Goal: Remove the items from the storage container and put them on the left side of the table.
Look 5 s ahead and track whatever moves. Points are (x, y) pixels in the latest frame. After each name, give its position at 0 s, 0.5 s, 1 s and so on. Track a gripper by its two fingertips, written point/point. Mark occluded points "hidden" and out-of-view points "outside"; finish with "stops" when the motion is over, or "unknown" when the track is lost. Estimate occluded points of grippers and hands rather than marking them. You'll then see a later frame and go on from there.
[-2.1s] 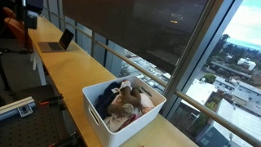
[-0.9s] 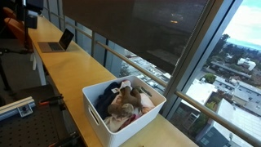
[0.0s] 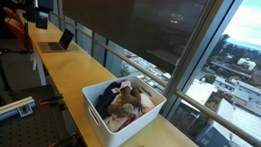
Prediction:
brown plush toy: (126, 104) (126, 104) (126, 104) (126, 104) (126, 104) (125, 102) (122, 91) (118, 78) (105, 49) (95, 35) (97, 39)
pale pink cloth: (133, 103) (133, 103) (133, 103) (133, 103) (133, 103) (133, 103) (130, 99) (127, 95) (114, 78) (103, 67) (102, 67)
gripper: (42, 28)/(32, 22) (98, 26)/(84, 23) (131, 46)/(118, 42) (139, 72)/(126, 64) (134, 89)/(123, 80) (133, 106)/(122, 95) (126, 106)/(120, 100) (120, 76)/(117, 75) (103, 44)/(101, 43) (96, 35)/(94, 34) (92, 34)/(90, 33)

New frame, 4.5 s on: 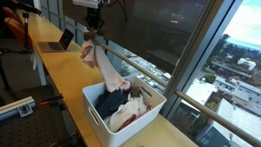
brown plush toy: (95, 35) (97, 39) (100, 43) (101, 47) (91, 51) (80, 80) stops
pale pink cloth: (103, 67) (102, 67) (101, 67) (100, 67) (88, 69) (86, 78) stops
white cloth: (126, 113) (126, 113) (126, 113) (126, 113) (126, 113) (126, 113) (126, 113) (126, 113) (125, 113) (123, 115) (118, 111)
navy garment: (111, 102) (111, 102) (111, 102) (111, 102) (111, 102) (111, 102) (111, 102) (111, 102) (111, 102) (109, 102) (105, 101)
gripper: (96, 35)/(94, 34) (93, 34)/(91, 33) (94, 38)/(92, 38) (102, 47)/(100, 47) (96, 47)/(90, 46) (104, 44)/(92, 41) (122, 61)/(110, 58) (134, 82)/(122, 78) (136, 108)/(123, 101) (128, 125)/(118, 116) (118, 117)/(112, 112)

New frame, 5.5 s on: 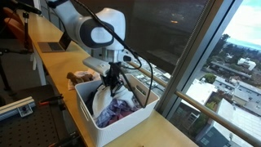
white cloth: (111, 98) (112, 58) (113, 18) hidden hidden hidden hidden hidden (78, 4) (80, 11) (91, 18)
purple checkered dress: (115, 109) (116, 89) (117, 69) (108, 54) (95, 39) (89, 35) (85, 38) (82, 41) (80, 48) (82, 52) (85, 54)
navy garment: (102, 97) (104, 92) (105, 87) (109, 88) stops
gripper: (112, 96)/(110, 95) (125, 55)/(122, 54) (116, 12)/(113, 12) outside outside outside outside outside outside (80, 6)/(77, 7) (93, 12)/(91, 13)

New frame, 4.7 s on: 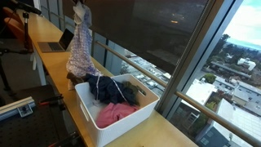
white cloth: (82, 14) (99, 22) (97, 29) (93, 36) (97, 60) (99, 72) stops
purple checkered dress: (81, 53) (89, 55) (89, 58) (89, 60) (86, 66) (85, 68) stops
gripper: (84, 9)/(81, 10) (101, 17)/(99, 17) (99, 26)/(96, 26) (95, 33)/(93, 33) (100, 37)/(95, 36) (110, 37)/(101, 34) (122, 42)/(114, 38) (135, 48)/(127, 44) (147, 57)/(139, 52) (153, 62)/(144, 56) (151, 68)/(142, 62)

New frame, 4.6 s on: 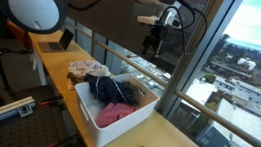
navy garment: (110, 89) (110, 89) (110, 89) (109, 90) (107, 90) (106, 91) (106, 91) (107, 91) (111, 91) (117, 81) (106, 73)
dark pink garment: (116, 114) (116, 114) (116, 114) (115, 115) (112, 116) (112, 116) (112, 115) (118, 109) (129, 88) (126, 65) (107, 56)
beige cloth: hidden hidden hidden hidden hidden hidden hidden hidden (125, 111) (130, 107) (130, 107)
gripper: (152, 61)/(144, 56) (148, 73)/(140, 66) (137, 93)/(131, 85) (130, 103)/(125, 94) (127, 110)/(123, 100) (127, 112)/(124, 106) (125, 110)/(125, 108) (129, 98)/(129, 97) (138, 68)/(137, 68) (129, 41)/(128, 40) (113, 32)/(112, 32)

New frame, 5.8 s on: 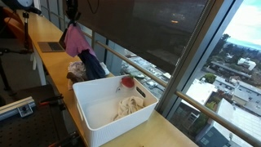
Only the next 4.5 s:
navy garment: (88, 59) (84, 63) (88, 65) (91, 66) stops
dark pink garment: (77, 42) (66, 46) (76, 50) (85, 58) (87, 67) stops
gripper: (76, 26)/(75, 26) (64, 32)/(63, 32) (83, 37)/(83, 37) (96, 50)/(96, 50) (110, 63)/(106, 61) (129, 73)/(123, 69) (142, 90)/(135, 84) (138, 99)/(132, 91) (137, 108)/(131, 99) (137, 109)/(131, 100)

